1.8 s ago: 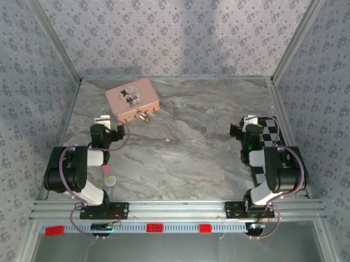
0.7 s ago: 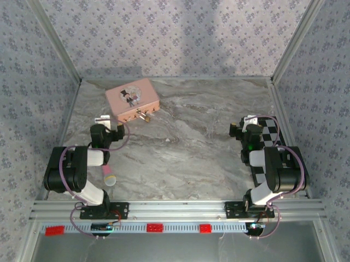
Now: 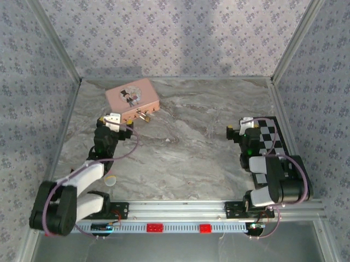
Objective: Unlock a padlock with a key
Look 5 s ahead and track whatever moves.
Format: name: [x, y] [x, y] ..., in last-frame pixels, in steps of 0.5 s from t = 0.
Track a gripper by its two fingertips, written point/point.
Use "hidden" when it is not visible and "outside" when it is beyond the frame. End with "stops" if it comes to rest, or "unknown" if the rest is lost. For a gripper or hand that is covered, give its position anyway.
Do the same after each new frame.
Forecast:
robot's left gripper: [104, 117]/[125, 118] [94, 124]/[113, 115] [112, 145]/[128, 137] [126, 149]/[143, 147] [122, 150]/[139, 149] stops
robot's right gripper: [233, 126]/[252, 126] [232, 113]/[252, 114] [228, 127]/[246, 134] [197, 158]/[215, 159] [191, 175]/[209, 175] [184, 181]/[200, 180] [185, 182]/[194, 182] [184, 182]/[191, 181] [186, 182]/[191, 181] [188, 181]/[191, 181] [190, 179]/[190, 179]

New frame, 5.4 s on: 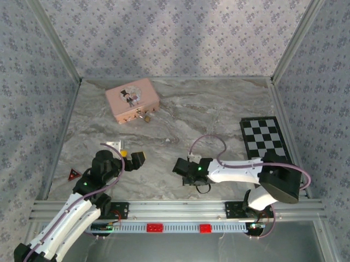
small silver key: hidden hidden hidden hidden hidden hidden hidden hidden [167, 149] [162, 147] [160, 145]
robot's left gripper: [125, 150]/[141, 150] [132, 147]/[146, 147] [152, 143]/[164, 143] [162, 141]/[171, 142] [164, 141]/[170, 141] [163, 141]/[168, 141] [163, 141]/[167, 141] [164, 141]/[166, 141] [165, 141]/[165, 141] [158, 140]/[159, 140] [157, 139]/[157, 139]
robot's right gripper: [192, 177]/[192, 177] [192, 160]/[192, 160] [177, 147]/[178, 147] [172, 147]/[172, 147] [172, 147]/[172, 147] [172, 147]/[172, 147] [171, 146]/[171, 146] [171, 146]/[171, 146] [171, 146]/[171, 146] [173, 140]/[181, 144] [177, 140]/[185, 139]

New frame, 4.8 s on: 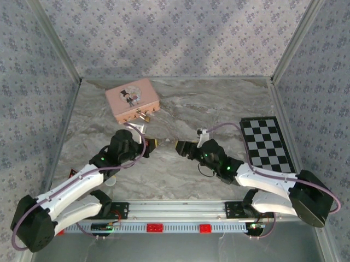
small silver key: [157, 145] [164, 146] [165, 148] [165, 147] [165, 147] [165, 147] [165, 146] [180, 143] [185, 146] [188, 149] [192, 151]
robot's left gripper: [154, 137]/[154, 137] [160, 140]/[160, 140] [161, 141]/[161, 142] [161, 140]/[161, 140] [161, 140]/[161, 140] [162, 140]/[162, 140] [157, 135]/[162, 138] [129, 128]/[142, 128] [128, 133]/[142, 128] [135, 125]/[146, 118] [140, 122]/[148, 115]
robot's right gripper: [178, 141]/[187, 142] [174, 143]/[181, 139] [170, 147]/[174, 141] [166, 148]/[167, 144] [165, 147]/[166, 145] [165, 146]/[166, 146] [168, 145]/[168, 145] [183, 142]/[183, 141] [189, 145]/[189, 145] [193, 150]/[193, 150] [197, 153]/[197, 153]

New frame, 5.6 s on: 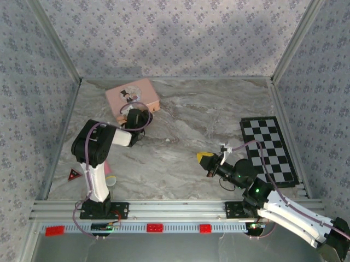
small silver key: [195, 154] [195, 154] [195, 154] [192, 156] [185, 158] [177, 162] [171, 162] [167, 160] [166, 160] stops
brass padlock: hidden hidden hidden hidden [150, 139] [154, 151] [155, 152] stops
pink case with cartoon lid: [133, 100] [133, 102] [133, 103] [135, 109] [139, 118] [142, 127] stops
robot's left gripper: [142, 116]/[147, 111] [143, 115]/[145, 114] [144, 118]/[145, 118] [146, 125]/[148, 124] [149, 136]/[150, 135] [153, 149]/[154, 148] [154, 150]/[155, 149] [157, 149]/[158, 148] stops
robot's right gripper: [199, 154]/[199, 154] [199, 154]/[199, 154] [199, 154]/[199, 154] [196, 156]/[196, 156] [190, 159]/[190, 159] [181, 162]/[181, 162] [175, 162]/[175, 162] [171, 163]/[172, 163] [170, 162]/[170, 162] [170, 160]/[170, 160] [168, 158]/[168, 158]

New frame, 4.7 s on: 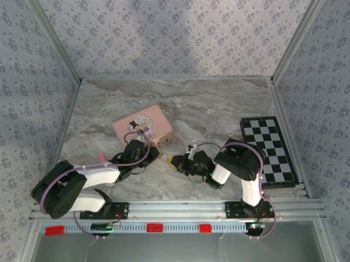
robot's right gripper: [170, 159]/[170, 159] [168, 158]/[168, 158] [167, 158]/[167, 158] [166, 159]/[166, 159] [166, 159]/[166, 159] [165, 158]/[165, 158] [164, 157]/[164, 157] [164, 155]/[164, 155] stops

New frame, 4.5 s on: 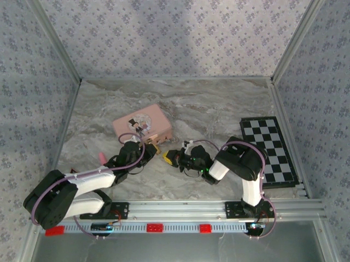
small silver key: [161, 154] [161, 154] [160, 152] [160, 152] [161, 154] [160, 157] [159, 160] stops
robot's right gripper: [164, 154]/[164, 154] [164, 154]/[164, 154] [162, 152]/[162, 152] [162, 151]/[162, 151] [162, 150]/[163, 152] [169, 153]/[170, 157] [171, 153]/[174, 157] [165, 156]/[172, 153] [161, 170]/[166, 161] [159, 166]/[163, 159] [159, 162]/[163, 157]

